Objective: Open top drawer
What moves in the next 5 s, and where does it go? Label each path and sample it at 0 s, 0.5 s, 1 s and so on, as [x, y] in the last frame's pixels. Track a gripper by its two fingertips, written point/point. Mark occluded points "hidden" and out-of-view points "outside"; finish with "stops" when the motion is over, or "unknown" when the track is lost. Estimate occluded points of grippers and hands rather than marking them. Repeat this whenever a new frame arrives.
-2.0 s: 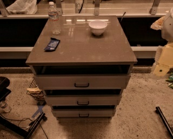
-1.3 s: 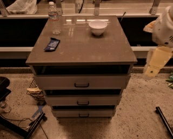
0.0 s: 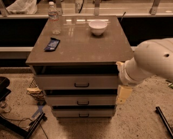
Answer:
robot gripper with yellow fingers: [116, 63]/[119, 104] [107, 71]/[111, 112] [103, 74]/[106, 115] [99, 76]/[102, 116] [92, 80]/[94, 119] [90, 81]/[93, 119] [87, 77]/[90, 115] [85, 77]/[88, 115] [84, 77]/[86, 115] [82, 86]/[82, 108] [82, 92]/[81, 103]

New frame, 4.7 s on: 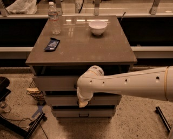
grey top drawer with black handle: [82, 79] [82, 82] [82, 84] [82, 85] [81, 86] stops
robot gripper with yellow fingers: [82, 88]/[81, 106] [81, 95]/[81, 102] [82, 98]/[82, 101] [84, 100]/[84, 103] [84, 102]/[84, 105] [85, 103]/[85, 105] [85, 103]/[85, 106] [85, 105]/[85, 108] stops

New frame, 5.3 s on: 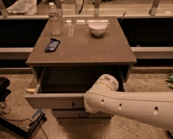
grey top drawer with black handle: [81, 87] [81, 87] [81, 87] [81, 87] [81, 87] [81, 87] [81, 87] [81, 87] [81, 89] [81, 91] [81, 94]
robot gripper with yellow fingers: [87, 105]/[87, 108] [92, 97]/[92, 100] [97, 81]/[97, 83] [100, 65]/[100, 68] [102, 58]/[102, 61] [106, 67]/[106, 69] [110, 76]/[110, 78] [108, 84]/[108, 87] [107, 88]/[108, 90] [107, 92]/[107, 94] [109, 100]/[109, 102]

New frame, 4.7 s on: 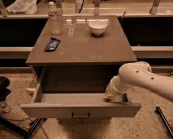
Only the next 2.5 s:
grey top drawer with black handle: [81, 91] [81, 96] [81, 100] [80, 104] stops
robot gripper with yellow fingers: [106, 93]/[107, 96] [110, 103]/[111, 106] [114, 113]/[115, 116] [117, 120]/[118, 123] [117, 119]/[117, 122] [118, 112]/[117, 128]

